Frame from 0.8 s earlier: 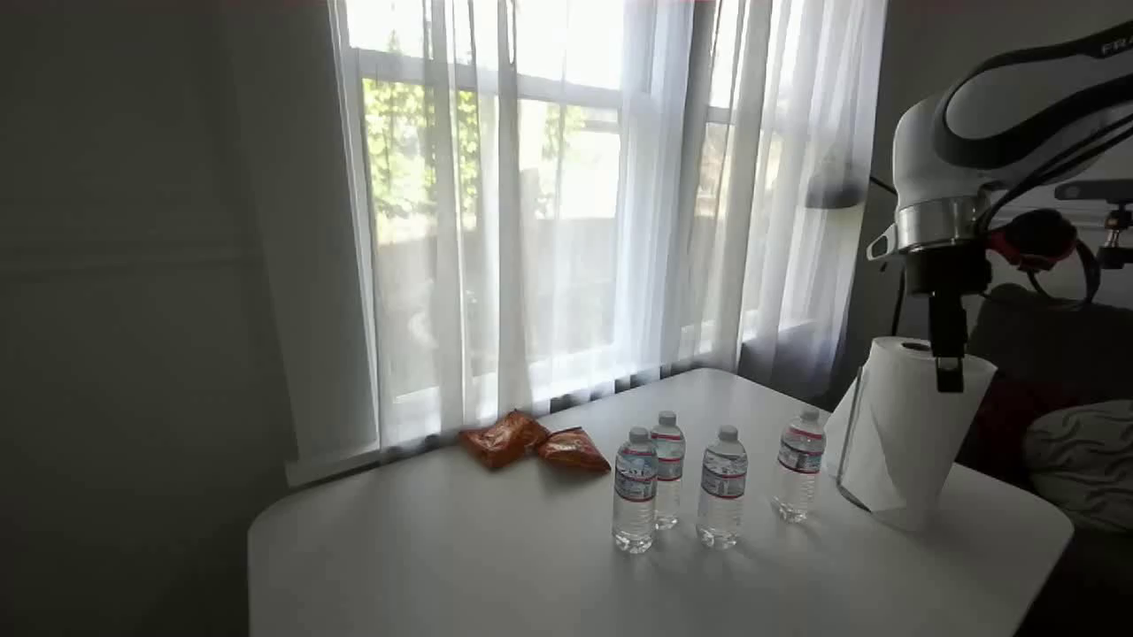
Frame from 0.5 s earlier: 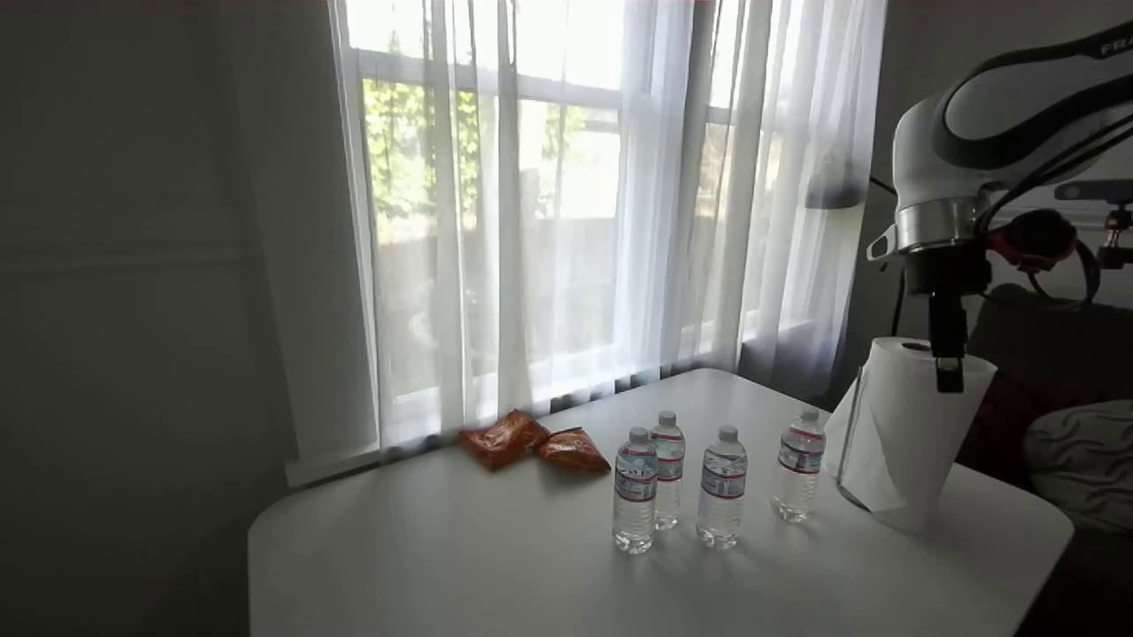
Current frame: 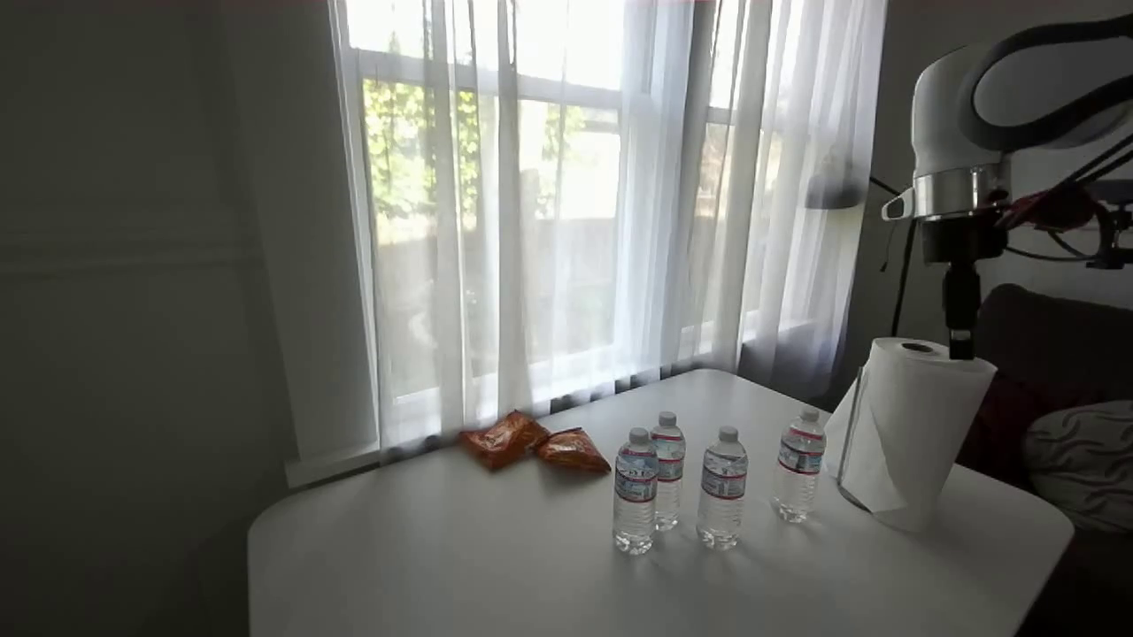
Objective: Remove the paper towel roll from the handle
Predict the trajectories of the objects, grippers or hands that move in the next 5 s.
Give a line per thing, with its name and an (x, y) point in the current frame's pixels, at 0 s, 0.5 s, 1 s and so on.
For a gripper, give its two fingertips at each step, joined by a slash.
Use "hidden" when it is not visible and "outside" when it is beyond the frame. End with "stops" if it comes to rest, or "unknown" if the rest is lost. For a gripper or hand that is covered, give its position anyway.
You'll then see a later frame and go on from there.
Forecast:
white paper towel roll: (910, 432) (910, 432) (910, 432) (910, 432) (910, 432) (910, 432) (910, 432) (910, 432) (909, 431) (908, 417) (911, 387)
gripper: (963, 343)/(961, 358) (980, 273)/(964, 295) (976, 272)/(954, 292) (963, 288)/(930, 303) (964, 316)/(925, 327) (959, 334)/(918, 342) (965, 340)/(923, 348) (964, 346)/(922, 353) (948, 357)/(926, 360) (934, 347)/(928, 347) (939, 312)/(933, 312)

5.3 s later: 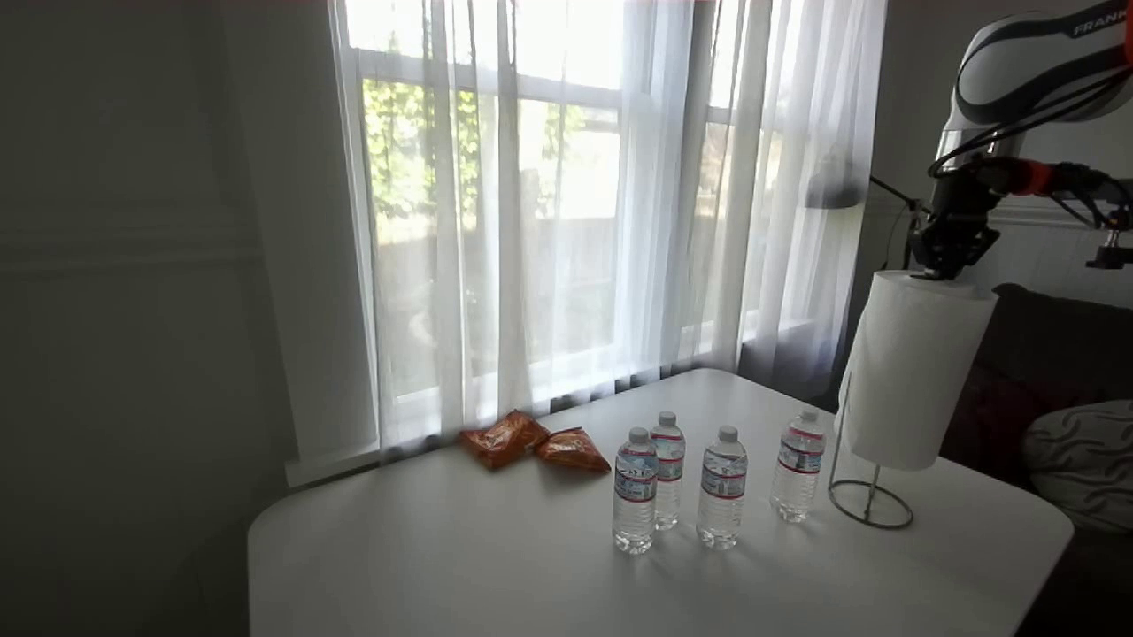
white paper towel roll: (914, 368) (917, 335) (922, 298) (928, 258) (925, 225) (903, 219) (878, 271) (878, 333) (879, 356) (876, 391) (876, 398)
gripper: (942, 292)/(935, 293) (949, 258)/(940, 259) (961, 215)/(953, 216) (972, 168)/(963, 169) (977, 130)/(969, 130) (959, 148)/(951, 147) (931, 211)/(924, 209) (928, 280)/(921, 279) (926, 291)/(918, 290) (920, 337)/(912, 336) (915, 342)/(904, 340)

